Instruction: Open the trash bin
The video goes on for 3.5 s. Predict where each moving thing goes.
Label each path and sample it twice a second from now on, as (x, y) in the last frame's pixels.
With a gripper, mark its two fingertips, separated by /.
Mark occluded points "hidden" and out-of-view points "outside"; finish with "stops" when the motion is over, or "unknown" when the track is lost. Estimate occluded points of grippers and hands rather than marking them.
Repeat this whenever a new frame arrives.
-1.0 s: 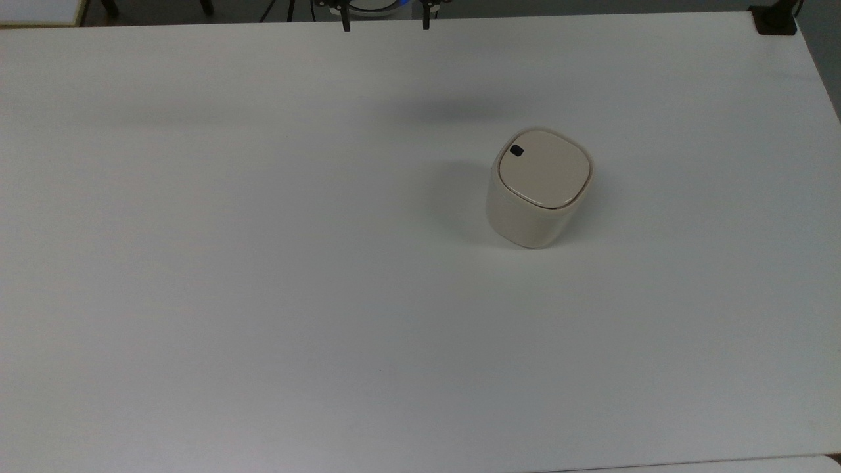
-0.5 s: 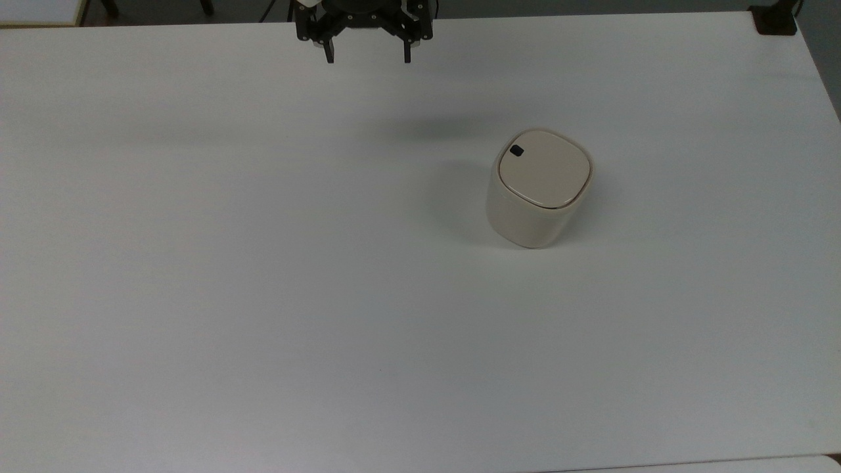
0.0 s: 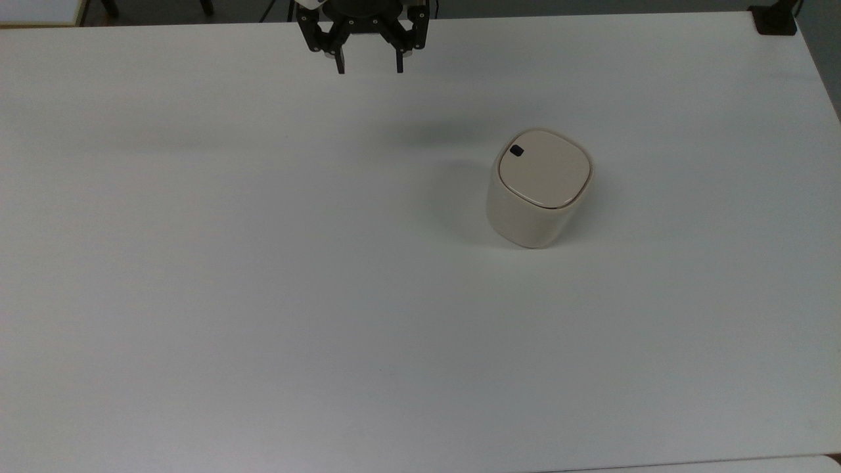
gripper: (345, 69)/(398, 68) (409, 68)/(410, 68) (482, 93)/(483, 93) (525, 142)/(526, 142) (521, 157)/(521, 157) (526, 154)/(527, 154) (464, 81)/(487, 67) (371, 34)/(443, 33)

